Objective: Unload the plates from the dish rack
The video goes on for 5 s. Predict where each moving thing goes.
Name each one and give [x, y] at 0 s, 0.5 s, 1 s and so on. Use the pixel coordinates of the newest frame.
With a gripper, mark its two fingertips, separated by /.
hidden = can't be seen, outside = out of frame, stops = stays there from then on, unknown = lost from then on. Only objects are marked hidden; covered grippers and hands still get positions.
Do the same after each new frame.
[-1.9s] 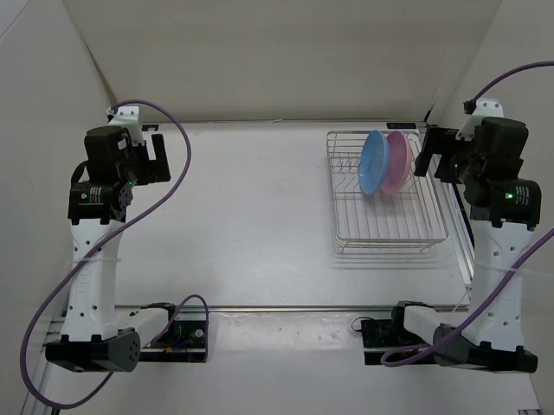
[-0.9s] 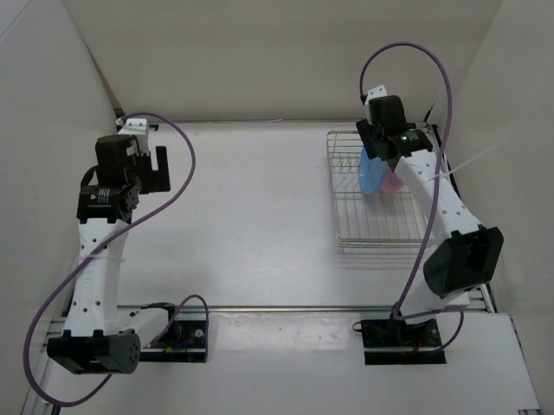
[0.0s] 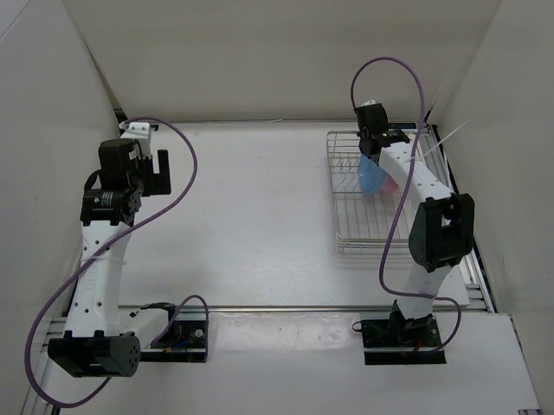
blue plate: [374, 162] [374, 162] [375, 162] [380, 151] [386, 140] [341, 153] [312, 189] [312, 184] [279, 175] [238, 180] [235, 188]
robot's left gripper: [129, 179]/[164, 178] [130, 178]/[164, 178] [131, 179]/[165, 179] [133, 182]/[167, 182] [146, 173]/[178, 175] [218, 146]/[243, 157] [267, 155]/[284, 168] [283, 165]/[283, 165] [258, 166]/[258, 166] [203, 182]/[203, 181] [207, 189]/[207, 189]
robot's right gripper: [386, 153]/[392, 151] [390, 152]/[396, 149] [389, 147]/[390, 146] [396, 135]/[396, 135] [404, 120]/[404, 120] [362, 129]/[362, 128] [329, 158]/[329, 158] [331, 152]/[331, 151] [345, 152]/[371, 138] [386, 152]/[422, 141] [393, 155]/[429, 146]

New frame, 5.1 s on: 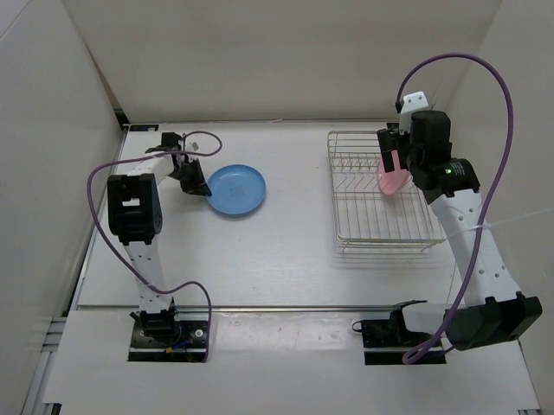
pink plate: [395, 162] [395, 162] [395, 162] [395, 162] [396, 164] [399, 156] [415, 131] [357, 163] [329, 187] [324, 189] [318, 186]
robot's left gripper: [210, 194]/[211, 194] [197, 193]/[217, 186] [154, 169]/[183, 171] [145, 186]/[175, 188] [150, 188]/[179, 190] [155, 196]/[183, 198] [154, 187]/[182, 188] [186, 168]/[212, 177] [269, 174]/[286, 190] [285, 173]/[295, 182] [285, 169]/[286, 169]
robot's right gripper: [393, 155]/[430, 146] [400, 155]/[435, 143] [399, 157]/[421, 144] [407, 157]/[417, 152] [415, 150]/[416, 150] [418, 138]/[418, 138] [433, 122]/[433, 122] [387, 136]/[387, 136] [347, 162]/[347, 162] [347, 160]/[347, 160] [344, 168]/[360, 155]

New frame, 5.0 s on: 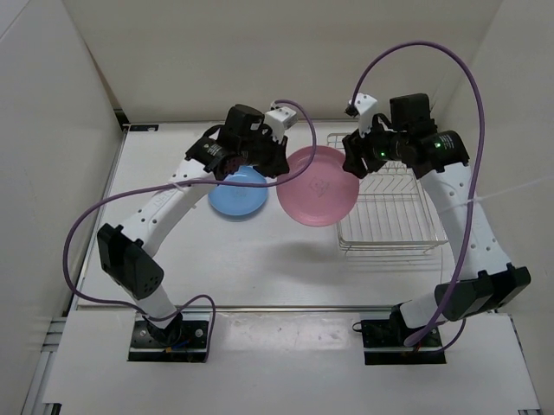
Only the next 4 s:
pink plate: [318, 186] [230, 160] [228, 178] [233, 180] [237, 184] [239, 188] stops
robot's left gripper: [287, 169]/[288, 169] [203, 162]/[204, 162] [201, 184]/[201, 184] [208, 186]/[209, 185] [210, 189]/[212, 188] [210, 191]/[220, 186] [197, 192]/[218, 185] [123, 192]/[154, 186] unknown
robot's right gripper: [343, 167]/[357, 155] [381, 166]/[415, 153] [387, 167]/[423, 154] [385, 167]/[421, 154] [385, 167]/[420, 155] [384, 168]/[419, 155] [389, 169]/[424, 158] [418, 185]/[455, 188] unknown

